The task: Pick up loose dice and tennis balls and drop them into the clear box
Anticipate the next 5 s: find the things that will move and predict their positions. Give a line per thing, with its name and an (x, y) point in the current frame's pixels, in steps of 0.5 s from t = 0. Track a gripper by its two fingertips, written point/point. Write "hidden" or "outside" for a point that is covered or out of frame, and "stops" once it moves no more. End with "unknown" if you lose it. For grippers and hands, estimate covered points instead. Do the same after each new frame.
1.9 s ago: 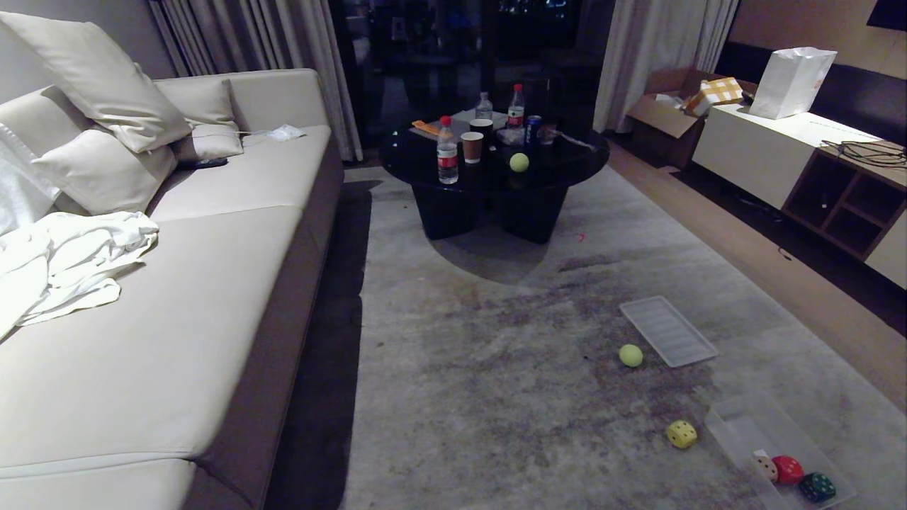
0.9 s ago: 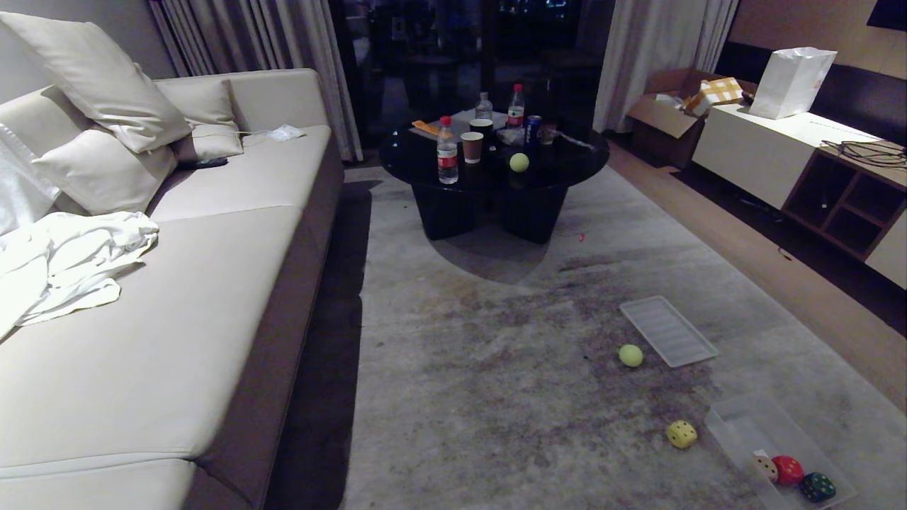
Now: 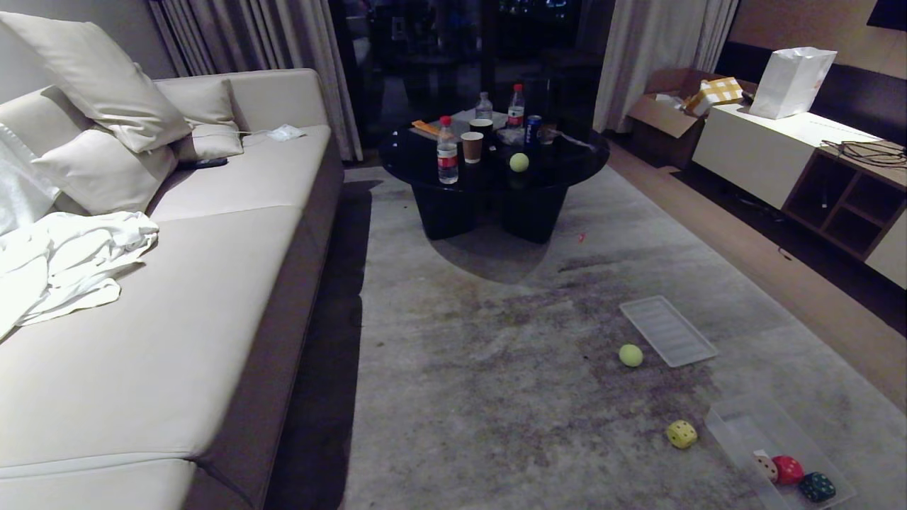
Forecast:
yellow die with black pips: (682, 435) (685, 441) (696, 461) (710, 489) hidden hidden hidden hidden (559, 441) (560, 419) (562, 400)

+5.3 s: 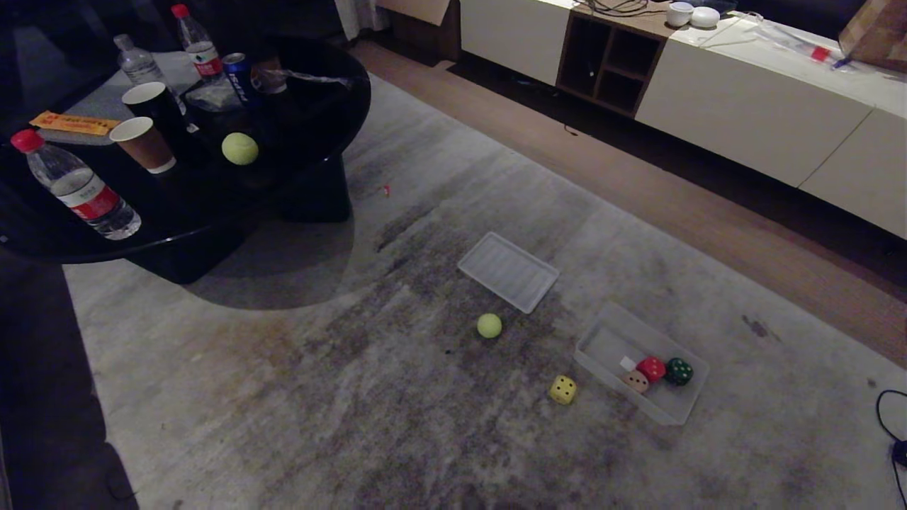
yellow die with black pips: (563, 390) (566, 372) (569, 354) (575, 338) (582, 321) (590, 305) (594, 290) (592, 269) (595, 267) stops

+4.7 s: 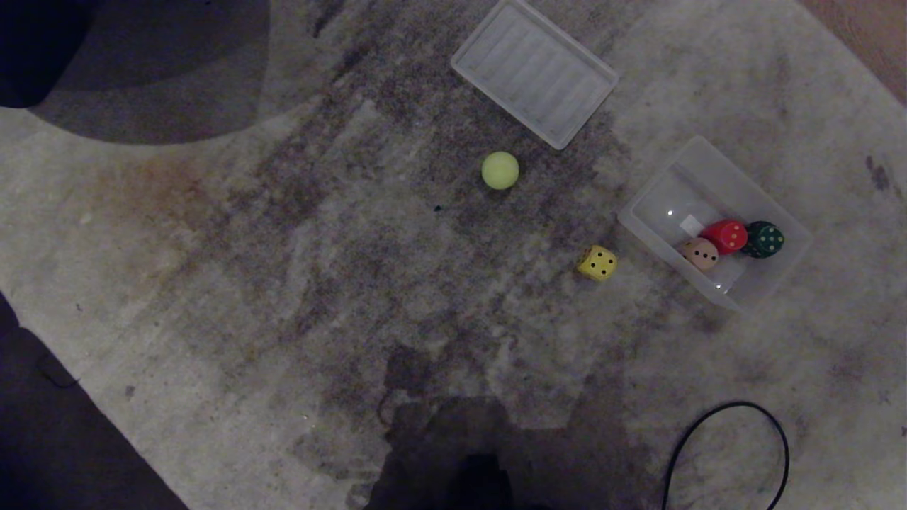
robot's right gripper: outside outside (757, 327)/(758, 328) (634, 269)/(644, 272) (581, 271)/(616, 269) (578, 275)/(622, 264) (585, 272)/(628, 251) (575, 274)/(616, 253) (569, 278)/(610, 255) (574, 277)/(600, 262) (595, 286)/(621, 272)

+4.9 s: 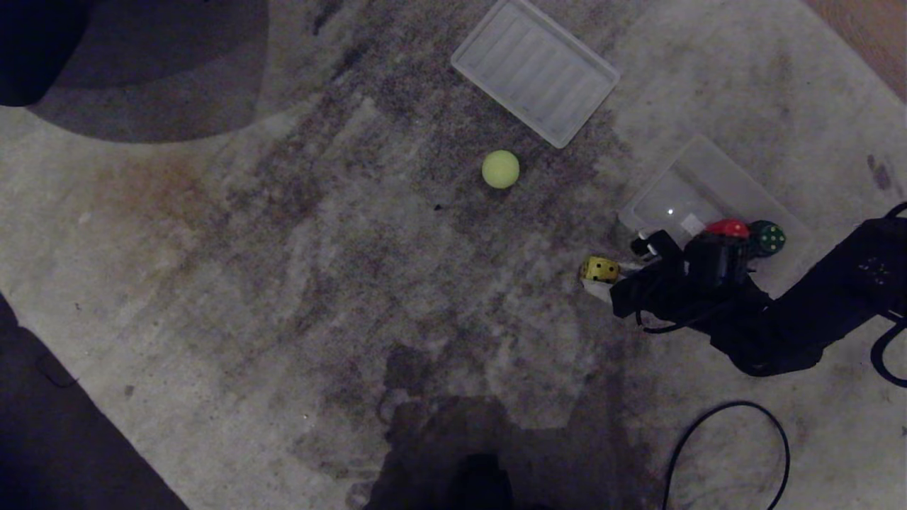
yellow die with black pips: (599, 272) (625, 276) (660, 281) (751, 339) hidden hidden hidden hidden hidden hidden hidden
robot's right gripper: (586, 282)/(612, 267) (612, 285)/(639, 272) (645, 285)/(676, 278) (726, 318)/(765, 317) (812, 431)/(860, 427) outside outside outside stops

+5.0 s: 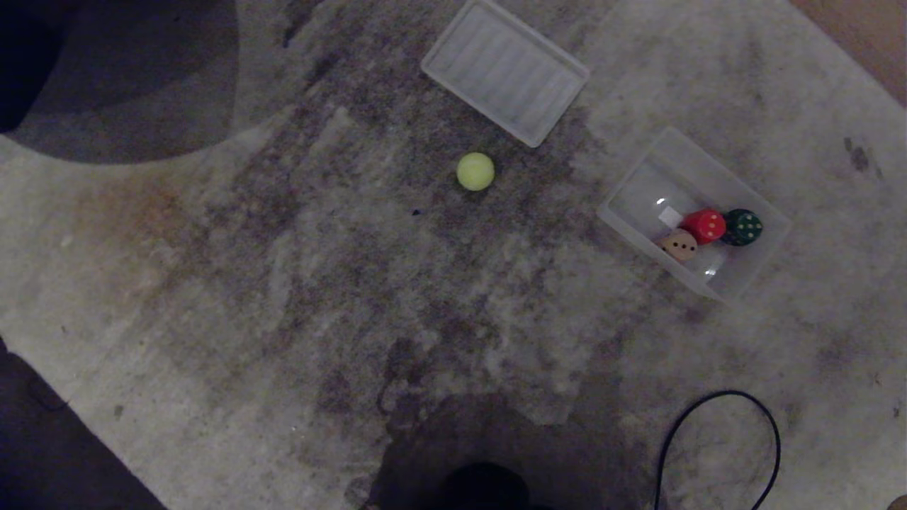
yellow die with black pips: hidden hidden hidden hidden hidden hidden hidden (693, 224) (659, 221) (604, 219) (591, 225)
robot's right gripper: outside outside outside outside outside outside outside (747, 288)/(791, 300) (628, 191)/(660, 208) (629, 220)/(673, 236) (718, 308)/(757, 313)

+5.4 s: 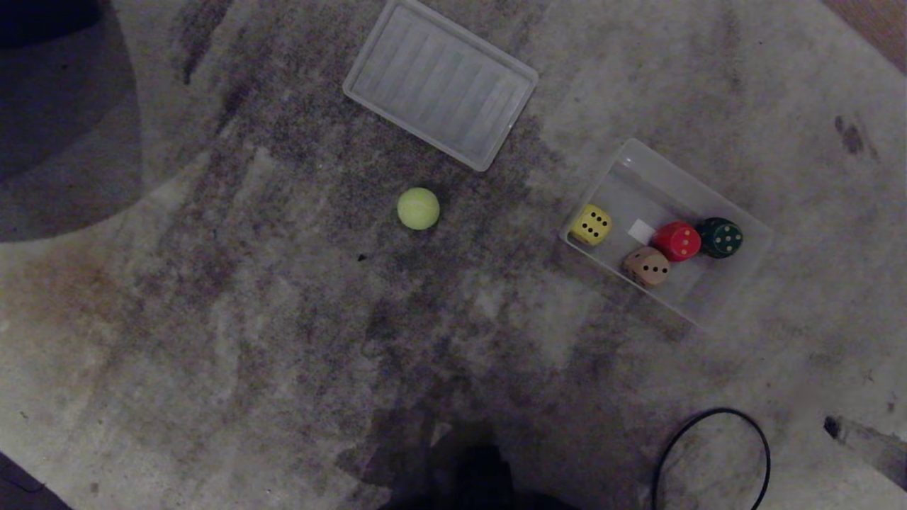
yellow die with black pips: (591, 225) (591, 225) (591, 225) (591, 225) (603, 230) (698, 263) (755, 297) (767, 305) stops
robot's right gripper: (831, 418)/(833, 417) outside outside outside outside outside outside outside outside (826, 336)/(827, 336) (622, 214)/(641, 217)

